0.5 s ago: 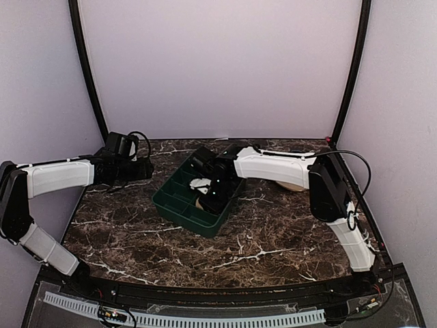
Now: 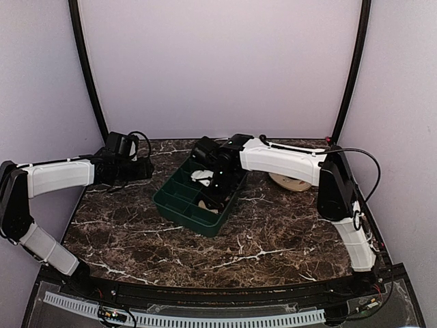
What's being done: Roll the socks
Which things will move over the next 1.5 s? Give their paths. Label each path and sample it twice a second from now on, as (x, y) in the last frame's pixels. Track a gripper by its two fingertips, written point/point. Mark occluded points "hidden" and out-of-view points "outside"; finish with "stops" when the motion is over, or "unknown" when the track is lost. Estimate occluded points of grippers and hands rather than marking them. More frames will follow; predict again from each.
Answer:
robot's left gripper: (138, 171)/(153, 168) (138, 168)/(153, 166) (131, 153)/(146, 150) (121, 148)/(137, 147)
robot's right gripper: (209, 207)/(217, 198) (212, 200)/(222, 189) (249, 176)/(264, 167) (303, 163)/(323, 163)

